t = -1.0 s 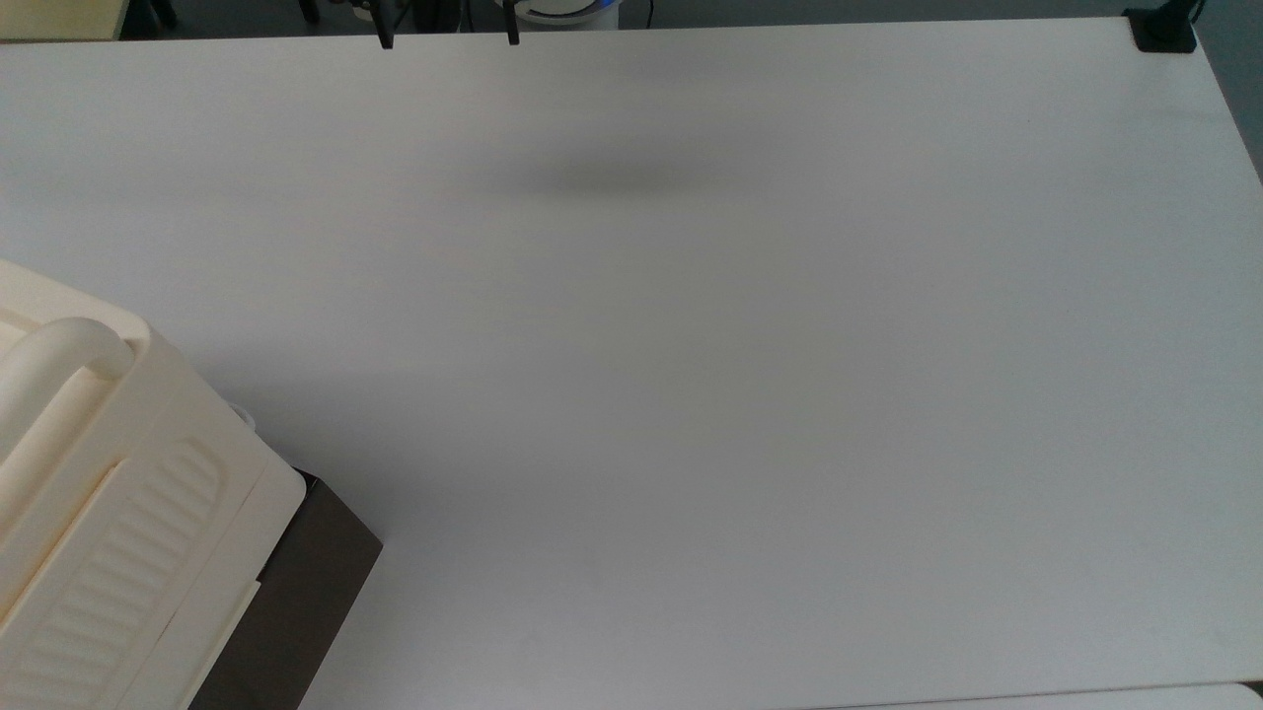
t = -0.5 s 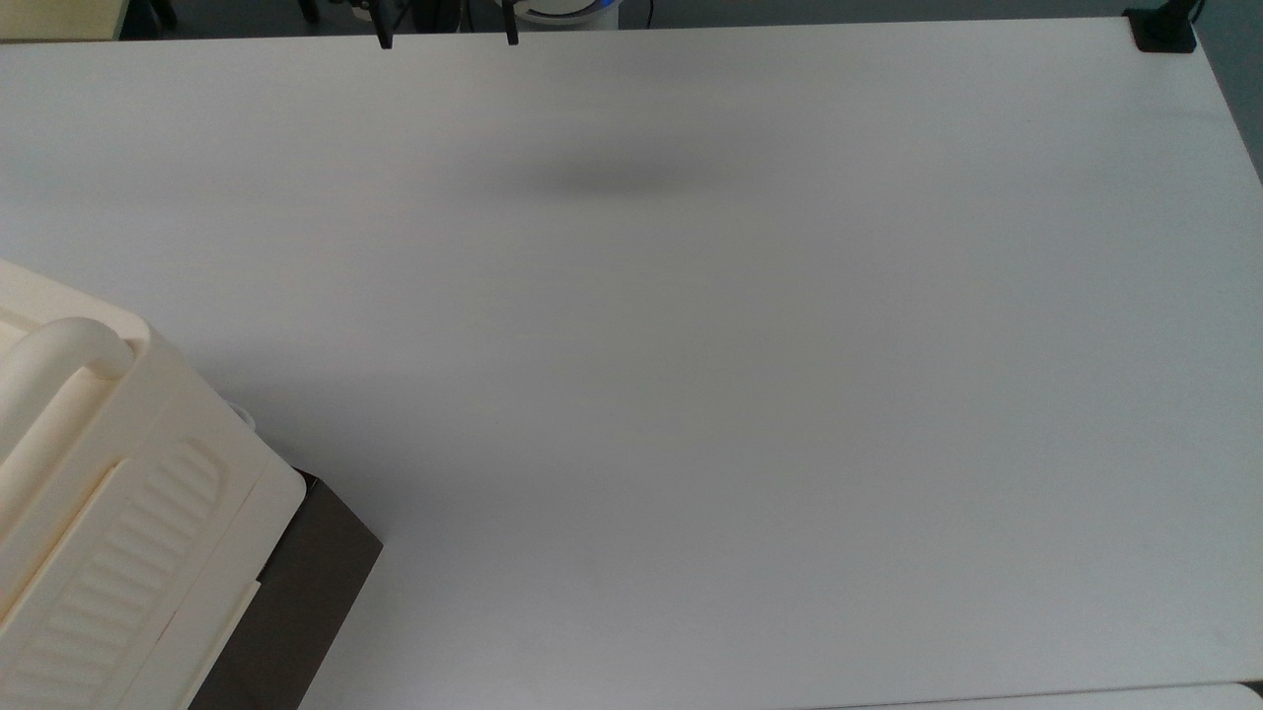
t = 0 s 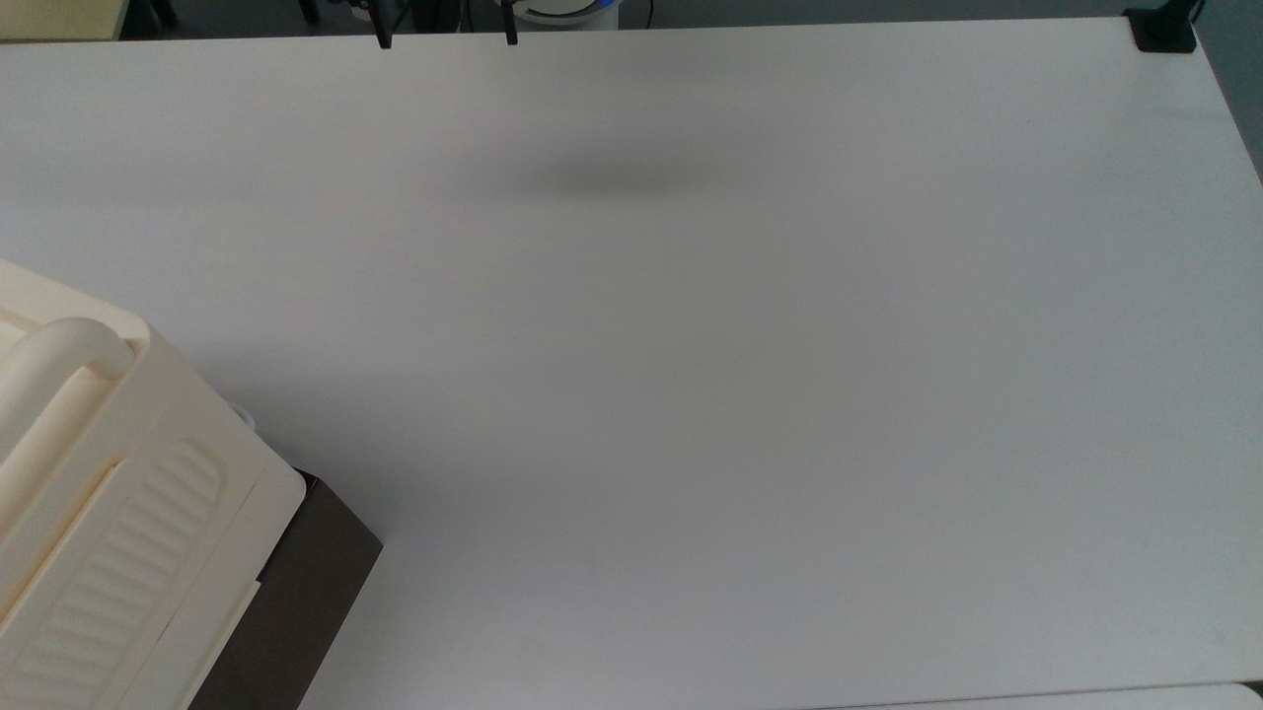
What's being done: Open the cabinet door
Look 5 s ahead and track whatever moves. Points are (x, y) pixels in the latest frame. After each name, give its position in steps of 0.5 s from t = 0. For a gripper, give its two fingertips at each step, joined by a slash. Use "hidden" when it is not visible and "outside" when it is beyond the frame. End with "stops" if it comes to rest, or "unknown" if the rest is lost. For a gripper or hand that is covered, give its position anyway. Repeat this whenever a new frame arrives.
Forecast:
gripper: (400, 42)/(514, 39) (384, 41)/(498, 39) (313, 89)/(437, 94) (223, 102)/(357, 116) (194, 186)/(321, 204) (185, 281)/(292, 300) (172, 316)/(249, 333) (146, 343)/(226, 362) (129, 350)/(182, 364) (145, 356)/(164, 361) (142, 335)/(161, 340)

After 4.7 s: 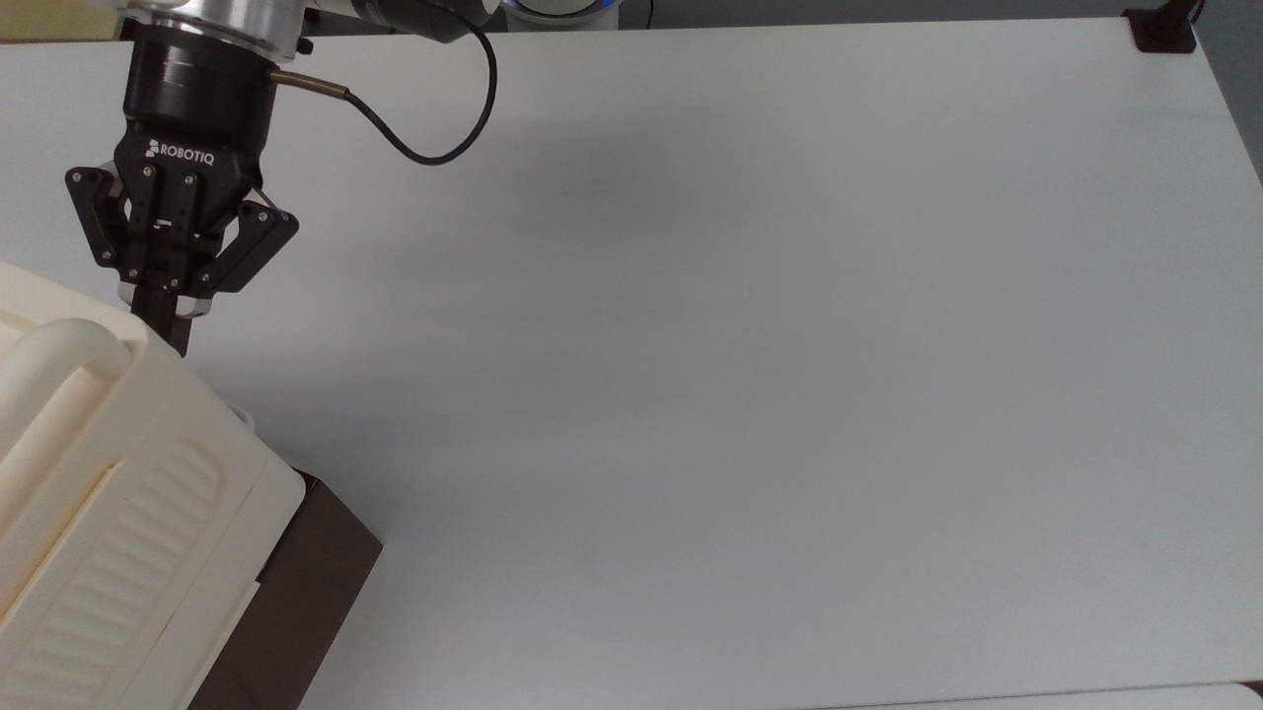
cream cabinet door: hidden hidden (83, 319) (92, 286) (96, 236) (94, 188) (69, 132) (33, 92) (22, 81) stops
cream plastic cabinet: (89, 513) (89, 481) (90, 467) (91, 469) (88, 465) stops
dark brown box: (187, 592) (185, 570) (184, 560) stops
gripper: (142, 352)/(162, 357) (141, 310)/(160, 315) (149, 297)/(167, 302) (181, 255)/(199, 259) (201, 191)/(220, 195) (152, 134)/(221, 151) (82, 31)/(187, 59) outside outside outside outside

